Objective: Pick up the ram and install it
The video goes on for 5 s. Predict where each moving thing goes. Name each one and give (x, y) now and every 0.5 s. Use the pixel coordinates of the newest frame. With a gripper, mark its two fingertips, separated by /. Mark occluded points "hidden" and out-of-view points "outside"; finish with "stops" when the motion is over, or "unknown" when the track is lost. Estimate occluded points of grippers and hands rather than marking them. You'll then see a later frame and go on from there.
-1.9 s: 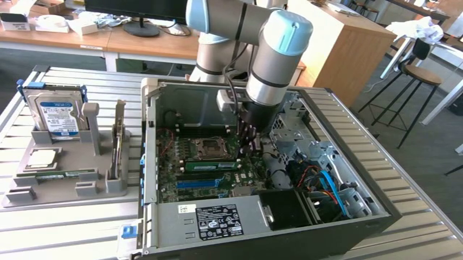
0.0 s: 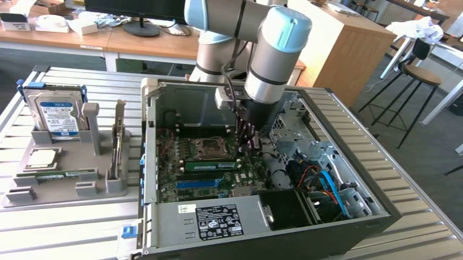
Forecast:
black robot gripper: (239, 155)/(238, 152) (237, 155)/(236, 152) (234, 155)/(234, 152) (231, 155)/(231, 152) (228, 155)/(227, 152) (223, 155)/(223, 152) (218, 155)/(218, 152) (213, 155)/(213, 152) (210, 155)/(210, 152) (207, 155)/(207, 152) (204, 155)/(204, 152)

